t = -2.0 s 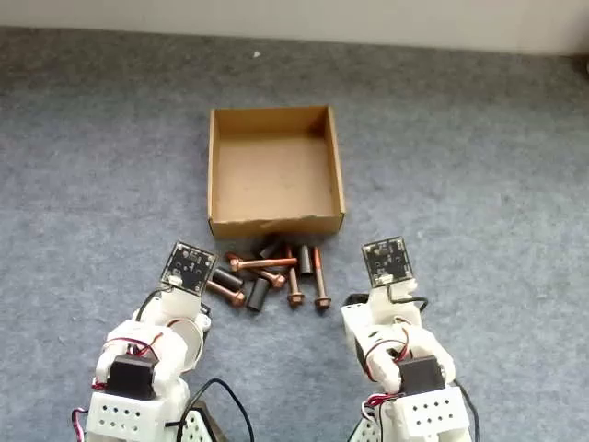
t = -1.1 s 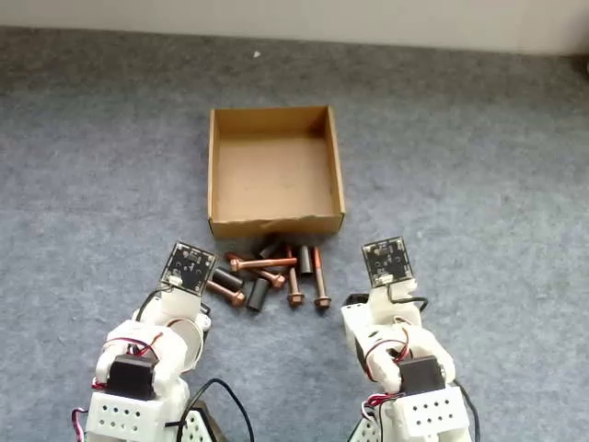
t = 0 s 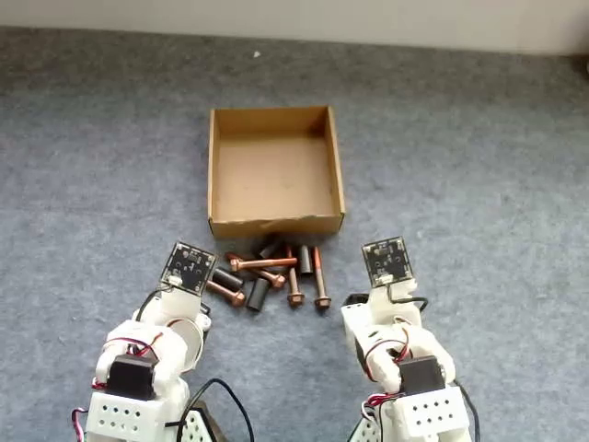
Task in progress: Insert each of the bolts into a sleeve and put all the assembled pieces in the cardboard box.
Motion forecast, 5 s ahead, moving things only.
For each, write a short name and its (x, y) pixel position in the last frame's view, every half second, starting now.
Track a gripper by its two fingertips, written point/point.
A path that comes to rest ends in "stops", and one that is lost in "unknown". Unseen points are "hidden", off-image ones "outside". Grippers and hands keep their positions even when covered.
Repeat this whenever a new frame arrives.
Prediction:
left gripper: (186, 306)/(193, 308) (186, 306)/(193, 308) (158, 300)/(166, 302) (152, 300)/(159, 302) (145, 300)/(153, 301) stops
right gripper: (361, 304)/(370, 302) (357, 305)/(366, 303) (360, 306)/(369, 304) (339, 286)/(353, 282) (319, 266)/(336, 260) (296, 260)/(316, 253) (291, 263)/(312, 256) (296, 262)/(314, 257) (300, 262)/(316, 258) (322, 266)/(337, 262) (348, 274)/(364, 271)

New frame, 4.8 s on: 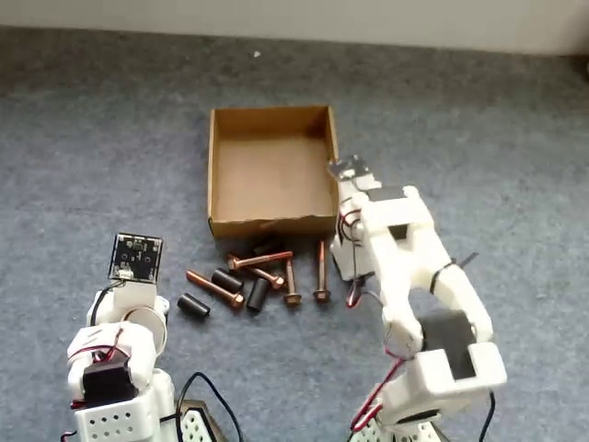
copper bolt: (215, 290) (215, 290) (215, 290) (215, 290) (215, 290) (215, 290) hidden hidden hidden hidden (235, 204)
left gripper: (143, 300)/(150, 301) (143, 300)/(150, 301) (143, 299)/(150, 300) (131, 265)/(149, 273) (187, 262)/(200, 281) (212, 274)/(215, 298) (219, 276)/(220, 299) (225, 280)/(224, 299) (226, 286)/(225, 296) (228, 255)/(232, 263) (239, 206)/(248, 212)
right gripper: (346, 270)/(362, 267) (352, 281)/(367, 278) (368, 265)/(384, 263) (385, 249)/(400, 250) (388, 246)/(404, 249) (391, 246)/(407, 249) (391, 246)/(407, 249) (391, 246)/(407, 248) (390, 245)/(405, 247) (389, 244)/(405, 246) (385, 240)/(403, 241)

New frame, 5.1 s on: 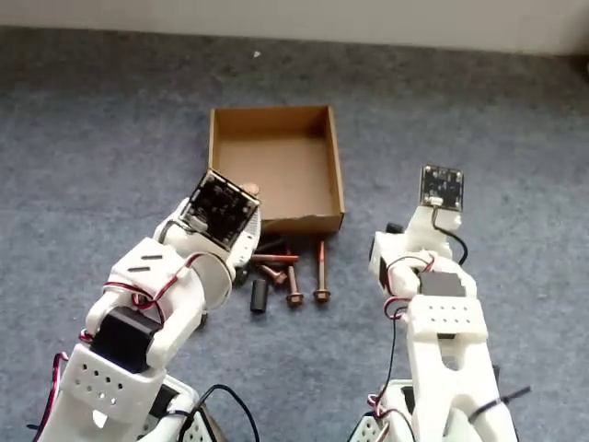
black sleeve: (394, 236) (365, 229) (316, 247) (313, 246) (309, 249) (305, 252) (310, 250) (318, 245) (330, 246) (326, 217) (322, 187)
copper bolt: (235, 204) (239, 192) (243, 188) (263, 193) (280, 201) (296, 208) (300, 216) (319, 237) (331, 242) (327, 214) (323, 185)
left gripper: (241, 196)/(252, 202) (238, 180)/(255, 184) (241, 175)/(260, 179) (262, 180)/(281, 184) (278, 187)/(297, 192) (294, 194)/(313, 201) (294, 203)/(315, 210) (314, 219)/(332, 236) (298, 213)/(320, 227) (268, 199)/(284, 208) (237, 186)/(249, 189)
right gripper: (384, 239)/(402, 239) (352, 231)/(375, 231) (303, 249)/(326, 242) (300, 248)/(323, 240) (296, 252)/(318, 243) (293, 256)/(314, 247) (297, 254)/(318, 245) (308, 250)/(329, 243) (318, 246)/(342, 239) (314, 215)/(339, 210) (311, 185)/(335, 181)

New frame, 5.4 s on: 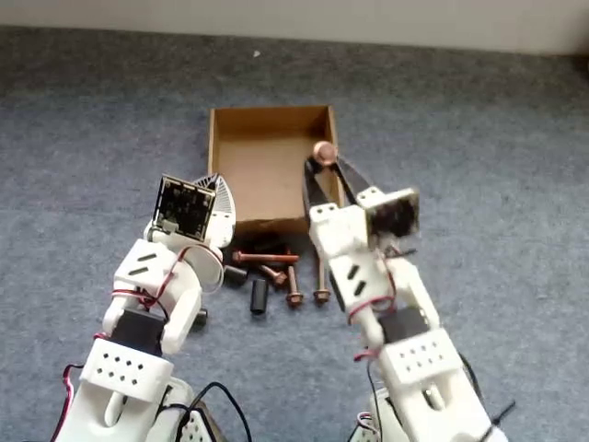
black sleeve: (318, 164) (307, 176) (301, 185) (297, 190) (290, 201) hidden (283, 204) hidden hidden (279, 204) (279, 204)
copper bolt: (320, 162) (308, 174) (300, 182) (295, 187) (287, 192) hidden (279, 196) hidden hidden (275, 196) (275, 196)
black sleeve: (260, 296) (260, 296) (260, 296) (260, 296) (260, 296) hidden (260, 296) (260, 296) (254, 285) hidden hidden
left gripper: (213, 175)/(220, 174) (201, 172)/(208, 172) (194, 169)/(201, 170) (190, 166)/(197, 167) (156, 157)/(164, 157) (131, 150)/(137, 150) (131, 149)/(137, 149) (131, 149)/(137, 149) (131, 149)/(137, 149) (142, 154)/(148, 154) (150, 154)/(157, 154)
right gripper: (307, 160)/(332, 157) (297, 177)/(318, 173) (291, 183)/(312, 178) (288, 182)/(313, 176) (280, 242)/(302, 239) (250, 286)/(273, 285) (248, 294)/(271, 294) (252, 296)/(270, 296) (246, 283)/(263, 283) (266, 262)/(283, 262) (312, 242)/(330, 243)

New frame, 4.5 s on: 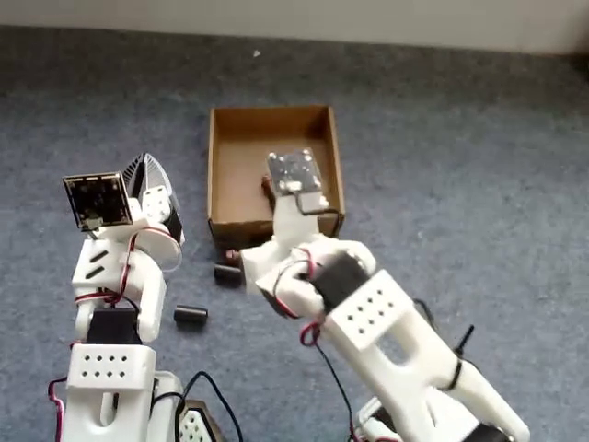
black sleeve: hidden hidden (363, 220) (404, 215) (429, 215) (437, 215) stops
copper bolt: hidden (260, 263) (260, 263) (260, 263) hidden hidden (256, 269) (254, 271) (252, 273) (250, 275) (248, 277)
left gripper: (142, 154)/(148, 154) (150, 154)/(157, 154) (162, 153)/(169, 154) (216, 194)/(225, 199) (251, 224)/(256, 238) (265, 236)/(267, 256) (268, 239)/(269, 261) (264, 239)/(265, 258) (254, 245)/(256, 261) (248, 254)/(249, 273) (245, 259)/(246, 277)
right gripper: (266, 262)/(283, 262) (312, 242)/(330, 243) (352, 210)/(374, 210) (395, 204)/(415, 208) (420, 203)/(440, 209) (428, 203)/(448, 210) stops

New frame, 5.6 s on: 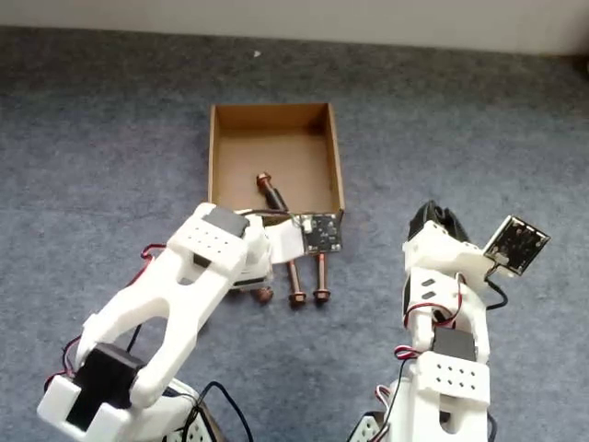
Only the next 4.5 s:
copper bolt: (245, 281) (239, 286) (233, 291) (227, 296) (227, 296) (227, 296) hidden hidden hidden hidden
left gripper: (242, 265)/(243, 283) (239, 268)/(240, 286) (236, 270)/(237, 289) (233, 273)/(234, 293) (222, 283)/(222, 304) (220, 290)/(218, 312) (231, 288)/(229, 309) (239, 284)/(238, 301) (236, 283)/(236, 297) (234, 283)/(234, 293)

